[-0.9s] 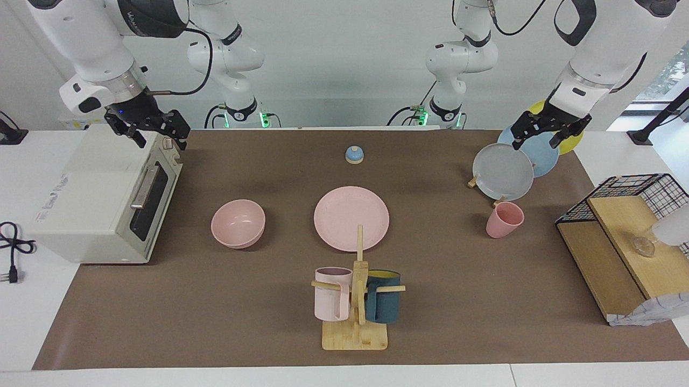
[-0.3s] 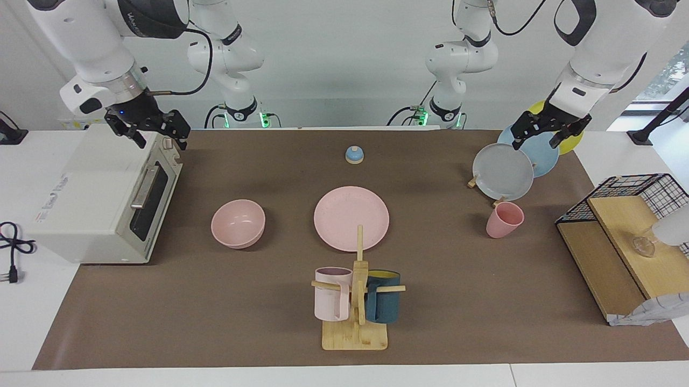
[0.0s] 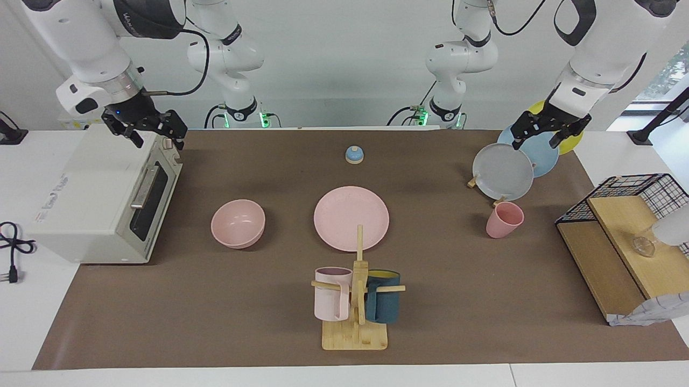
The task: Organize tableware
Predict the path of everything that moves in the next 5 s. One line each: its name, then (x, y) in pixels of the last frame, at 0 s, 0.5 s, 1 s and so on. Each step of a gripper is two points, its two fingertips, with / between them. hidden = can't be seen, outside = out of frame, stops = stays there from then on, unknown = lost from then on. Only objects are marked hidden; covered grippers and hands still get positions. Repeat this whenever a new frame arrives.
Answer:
pink bowl: (238, 224) (238, 224) (238, 224) (238, 224) (238, 224) (272, 215) (329, 205) (347, 208) stops
robot's left gripper: (517, 147)/(552, 145) (517, 147)/(552, 145) (517, 147)/(552, 145) (517, 147)/(552, 145) (517, 147)/(551, 145) (518, 147)/(552, 145) (506, 184)/(538, 181) (489, 218)/(517, 215) (487, 218)/(515, 215) (487, 221)/(501, 219) (495, 220)/(497, 220)
robot's right gripper: (142, 145)/(180, 147) (193, 163)/(231, 159) (245, 221)/(278, 215) (247, 222)/(276, 217) (257, 223)/(269, 221) (294, 210)/(295, 210) (365, 206)/(366, 206) (372, 208)/(374, 208) (371, 212)/(373, 212) (368, 213)/(379, 212) (336, 207)/(367, 208)

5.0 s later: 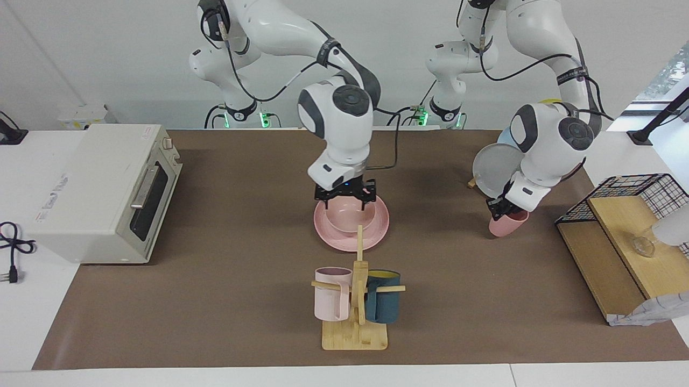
small pink cup: (508, 219) (475, 196) (424, 189) (372, 195) (352, 201) stops
robot's left gripper: (496, 219)/(497, 219) (447, 187)/(449, 187) (359, 188)/(361, 187) (337, 201)/(339, 201) (336, 205)/(338, 205) (337, 209)/(339, 209) (336, 211)/(342, 210) (331, 210)/(359, 201) (425, 176)/(458, 168) (509, 153)/(542, 150) (505, 145)/(538, 143)
robot's right gripper: (329, 207)/(361, 208) (182, 170)/(221, 173) (155, 160)/(192, 161) (147, 164)/(183, 164) (148, 163)/(184, 162) (148, 163)/(185, 162) (139, 163)/(175, 161) (145, 161)/(183, 159) (142, 160)/(181, 157) (137, 159)/(176, 156) (136, 158)/(176, 155)

